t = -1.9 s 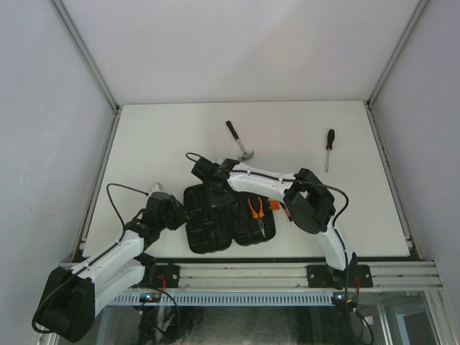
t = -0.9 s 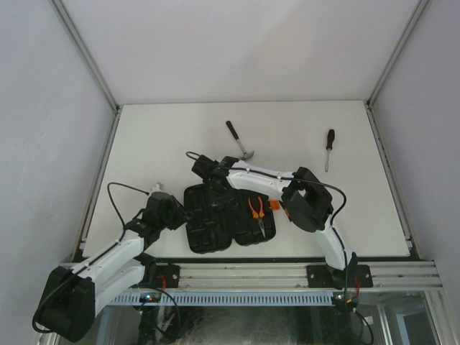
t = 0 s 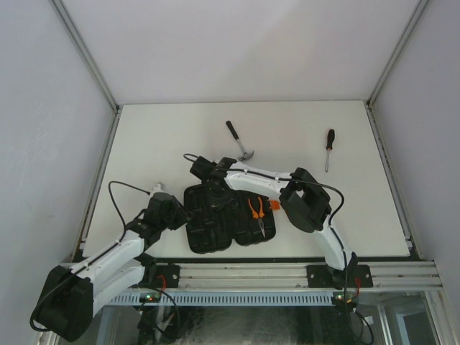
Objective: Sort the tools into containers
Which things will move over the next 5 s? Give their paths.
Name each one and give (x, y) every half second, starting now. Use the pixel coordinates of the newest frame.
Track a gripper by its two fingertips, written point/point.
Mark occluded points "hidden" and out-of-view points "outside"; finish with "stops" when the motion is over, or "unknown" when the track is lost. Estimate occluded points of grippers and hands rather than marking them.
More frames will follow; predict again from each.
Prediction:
robot's left gripper: (189, 218)/(193, 215) (189, 218)/(193, 215) (190, 220)/(194, 217) (189, 223)/(194, 219) (189, 224)/(194, 220) (189, 224)/(194, 220) (190, 224)/(194, 220) (190, 223)/(194, 221) (190, 223)/(194, 221) (189, 223)/(193, 221) (182, 229)/(190, 223)
robot's right gripper: (223, 213)/(223, 213) (222, 213)/(223, 213) (221, 211)/(223, 211) (219, 205)/(223, 204) (218, 203)/(220, 202) (220, 205)/(222, 205) (220, 206)/(221, 206) (222, 211)/(223, 211) (223, 211)/(223, 211) (219, 207)/(221, 206) (221, 198)/(228, 196)

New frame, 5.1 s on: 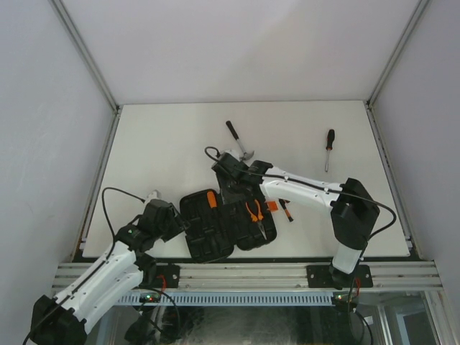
robot's left gripper: (178, 230)/(188, 224) (174, 217)/(184, 211) (199, 201)/(207, 198) (207, 205)/(212, 203) (211, 204)/(215, 203) (212, 202)/(215, 202) stops
robot's right gripper: (225, 200)/(232, 198) (232, 219)/(234, 218) (231, 223)/(234, 222) (229, 222)/(232, 221) (227, 222)/(230, 222) (226, 227)/(227, 227) (223, 232)/(224, 232) (223, 232)/(224, 232) (226, 234)/(226, 234) (224, 236)/(225, 236) (226, 232)/(229, 231)

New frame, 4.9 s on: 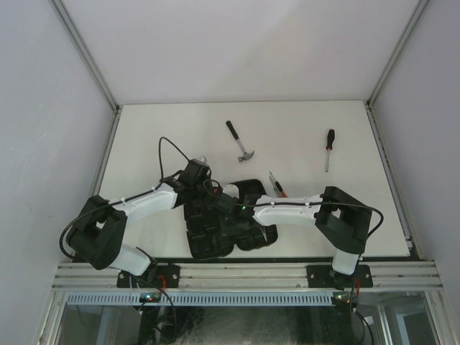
robot's left gripper: (215, 201)/(217, 201) (208, 202)/(215, 200) (197, 186)/(208, 185) (179, 195)/(191, 193) (176, 204)/(188, 202) (174, 212)/(186, 208) (178, 211)/(190, 206) (178, 212)/(190, 208) (176, 212)/(187, 207) (171, 203)/(184, 199) (158, 197)/(172, 194)
robot's right gripper: (225, 232)/(227, 231) (228, 223)/(238, 221) (248, 206)/(264, 203) (281, 194)/(298, 196) (284, 197)/(300, 199) (278, 210)/(291, 210) (271, 224)/(282, 224) (262, 221)/(272, 222) (281, 201)/(293, 202) (296, 193)/(309, 196) (314, 157)/(329, 164)

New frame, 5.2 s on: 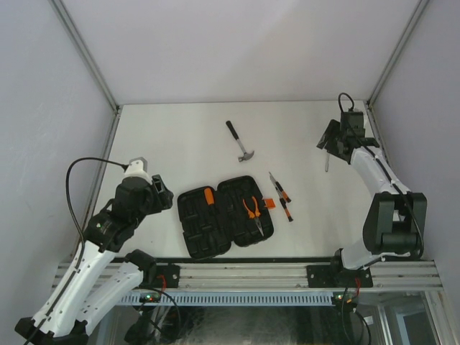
black and orange driver with silver shaft: (329, 147) (329, 147) (329, 147) (329, 147) (330, 144) (331, 137) (332, 131) (303, 125) (274, 141) (252, 180) (242, 198)
robot's left gripper: (157, 197)/(171, 193) (157, 196)/(172, 192) (157, 196)/(172, 193) (158, 196)/(172, 193) (158, 196)/(172, 193) (157, 196)/(172, 193) (157, 195)/(172, 192) (157, 195)/(171, 192) (152, 195)/(169, 191) (161, 194)/(177, 191) (187, 195)/(202, 196)
robot's right gripper: (322, 146)/(337, 153) (327, 141)/(341, 147) (327, 135)/(339, 140) (328, 141)/(337, 143) (329, 143)/(335, 145) (332, 144)/(336, 145) (332, 125)/(336, 126) (301, 119)/(305, 119) (268, 137)/(272, 135) (248, 177)/(250, 172) (237, 202)/(238, 197)

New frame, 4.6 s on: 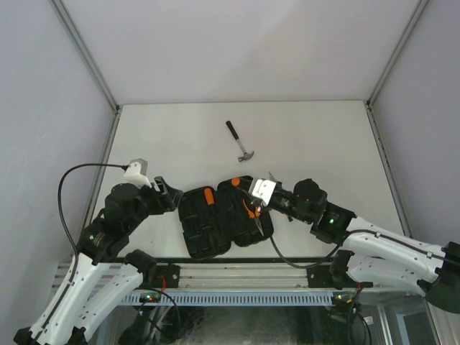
black and orange driver with silver shaft: (247, 192) (240, 201) (236, 205) (234, 206) (230, 204) (224, 200) (217, 185) (218, 175) (220, 179) (224, 178) (228, 176)
robot's left gripper: (166, 193)/(182, 191) (194, 196)/(209, 199) (217, 203)/(230, 208) (225, 205)/(234, 208) (226, 205)/(232, 207) (218, 203)/(224, 205) (202, 192)/(208, 193) (200, 184)/(205, 186) (204, 186)/(209, 188) (206, 187)/(211, 189) (209, 191)/(214, 193)
robot's right gripper: (242, 187)/(244, 182) (238, 205)/(238, 201) (235, 207)/(234, 203) (234, 207)/(234, 202) (236, 205)/(236, 200) (239, 208)/(241, 191) (245, 192)/(258, 180) (237, 174)/(246, 175) (222, 173)/(226, 180) (215, 176)/(216, 182) (218, 177)/(219, 180)

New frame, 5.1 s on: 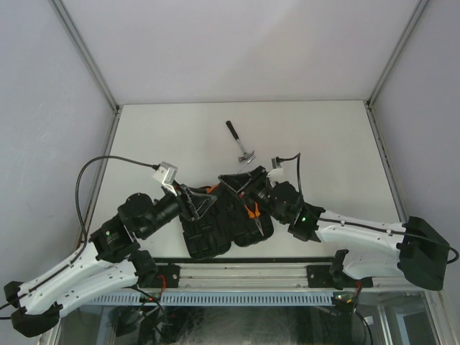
black and orange driver with silver shaft: (229, 175) (238, 189) (227, 207) (214, 213) (210, 212) (204, 210) (203, 210) (201, 209) (200, 209) (204, 207) (215, 205)
robot's left gripper: (207, 191)/(216, 195) (197, 191)/(209, 197) (200, 187)/(213, 191) (212, 188)/(216, 189) (214, 189)/(214, 189) (205, 187)/(205, 187) (205, 186)/(205, 186) (202, 185)/(202, 185) (200, 186)/(202, 186) (189, 186)/(202, 186) (169, 191)/(184, 185)
robot's right gripper: (221, 176)/(222, 179) (235, 184)/(239, 184) (221, 214)/(223, 211) (206, 219)/(208, 216) (206, 215)/(212, 207) (202, 212)/(212, 204) (200, 215)/(206, 209) (199, 216)/(205, 211) (201, 215)/(202, 214) (205, 211)/(206, 210) (218, 207)/(219, 206)

